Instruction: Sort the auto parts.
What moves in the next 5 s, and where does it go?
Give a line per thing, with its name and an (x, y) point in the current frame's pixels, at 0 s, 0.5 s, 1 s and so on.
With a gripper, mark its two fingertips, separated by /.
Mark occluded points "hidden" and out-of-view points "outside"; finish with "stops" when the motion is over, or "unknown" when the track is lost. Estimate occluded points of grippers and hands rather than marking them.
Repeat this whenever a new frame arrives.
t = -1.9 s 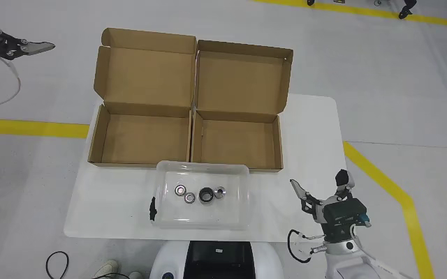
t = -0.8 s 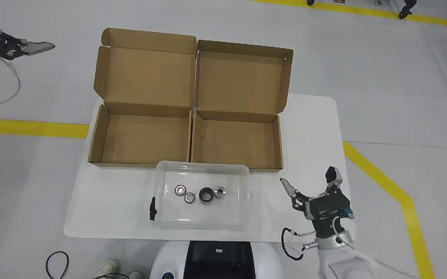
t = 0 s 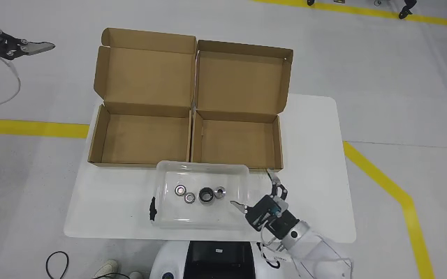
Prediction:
large dark splined sleeve: (206, 195) (206, 195) (206, 195) (206, 195) (206, 195) (206, 195) hidden hidden hidden hidden (193, 193)
robot's right gripper: (231, 204)/(268, 168) (226, 206)/(262, 169) (213, 209)/(241, 168) (207, 215)/(227, 169) (205, 211)/(225, 166) (202, 215)/(216, 168) (200, 214)/(210, 169) (201, 215)/(209, 171) (201, 214)/(206, 175) (201, 205)/(203, 187) (187, 204)/(188, 186)

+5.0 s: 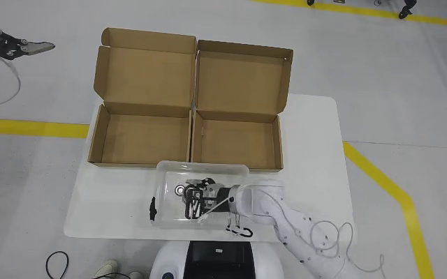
large dark splined sleeve: (193, 193) (196, 182) (204, 173) (214, 171) (215, 169) (221, 166) (232, 167) (237, 160) (234, 143) (230, 138) (227, 139)
robot's right gripper: (187, 204)/(188, 186) (178, 199)/(182, 179) (203, 182)/(211, 163) (207, 181)/(216, 162) (207, 181)/(216, 162) (221, 179)/(233, 155) (228, 190)/(244, 161) (232, 172)/(248, 148) (224, 148)/(239, 132) (218, 142)/(232, 129) (217, 142)/(230, 130)

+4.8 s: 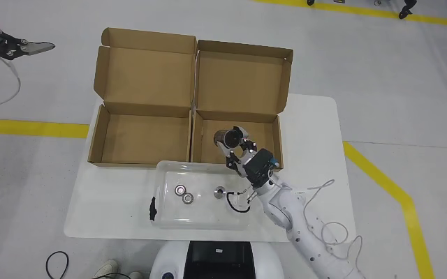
large dark splined sleeve: (227, 139) (227, 139) (224, 133) (221, 129) (219, 132) (217, 136) stops
robot's right gripper: (217, 142)/(230, 130) (217, 142)/(230, 130) (210, 139)/(223, 127) (213, 127)/(225, 120) (209, 130)/(221, 124) (206, 134)/(219, 127) (195, 142)/(227, 123) (190, 178)/(212, 140) (194, 196)/(211, 152) (194, 196)/(211, 152) (208, 196)/(224, 151)

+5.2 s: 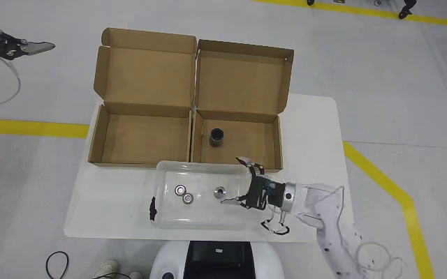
small silver metal cylinder: (220, 193) (220, 193) (220, 193) (220, 193) (220, 193) hidden (220, 193) (220, 193) (215, 193) (206, 194) (211, 195)
robot's right gripper: (222, 204)/(237, 156) (231, 215)/(247, 164) (220, 212)/(233, 166) (213, 213)/(227, 169) (212, 215)/(226, 170) (209, 214)/(218, 172) (213, 212)/(221, 175) (213, 210)/(220, 176) (216, 196)/(217, 190) (201, 200)/(202, 192) (206, 197)/(207, 188)

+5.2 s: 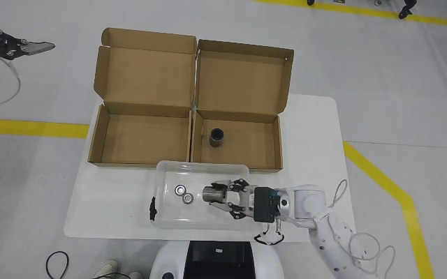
small silver metal cylinder: (214, 195) (217, 194) (216, 192) (225, 188) (242, 180) (240, 163) (240, 147) (243, 141) (243, 141) (244, 137) (239, 139)
robot's right gripper: (210, 201)/(211, 191) (212, 200)/(213, 191) (210, 199)/(211, 189) (215, 204)/(218, 190) (242, 194)/(246, 180) (235, 168)/(240, 158) (233, 150)/(238, 143) (237, 142)/(242, 137) (237, 142)/(242, 137) (238, 133)/(244, 130) (234, 136)/(239, 133)

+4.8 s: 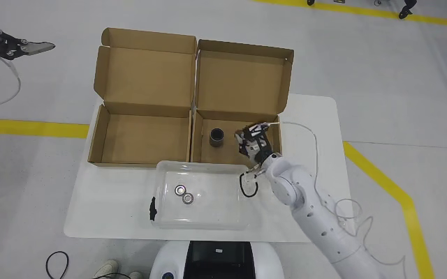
robot's right gripper: (236, 134)/(241, 132) (231, 138)/(236, 135) (223, 141)/(246, 132) (221, 141)/(244, 126) (198, 186)/(214, 147) (196, 194)/(210, 150) (194, 196)/(208, 151) (184, 215)/(188, 173) (182, 212)/(182, 185) (182, 211)/(184, 184) (184, 210)/(186, 189)

